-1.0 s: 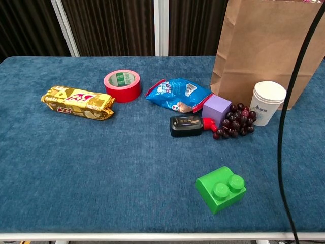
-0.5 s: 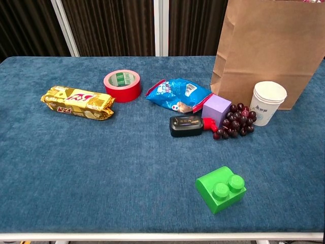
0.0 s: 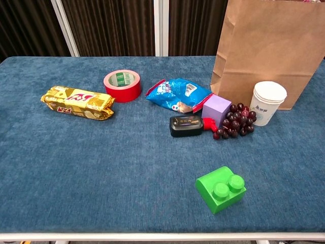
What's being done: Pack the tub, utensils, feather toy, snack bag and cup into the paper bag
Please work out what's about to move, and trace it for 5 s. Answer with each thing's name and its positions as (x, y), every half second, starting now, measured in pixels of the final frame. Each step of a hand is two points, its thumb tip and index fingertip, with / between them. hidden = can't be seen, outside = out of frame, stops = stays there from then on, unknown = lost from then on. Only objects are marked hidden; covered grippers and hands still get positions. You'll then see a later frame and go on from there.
right robot hand: outside outside outside outside outside outside outside outside (324, 105)/(316, 71) (309, 111)/(284, 76) (291, 120)/(270, 91)

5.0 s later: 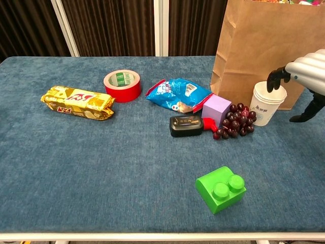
white paper cup: (267, 103) (267, 103) (268, 102) (269, 89) (271, 71) hidden hidden hidden (303, 1) stops
right robot hand: (291, 120)/(270, 91) (281, 121)/(270, 97) (274, 116)/(273, 101) (275, 105)/(279, 92) (276, 90)/(284, 74) outside outside outside outside outside outside

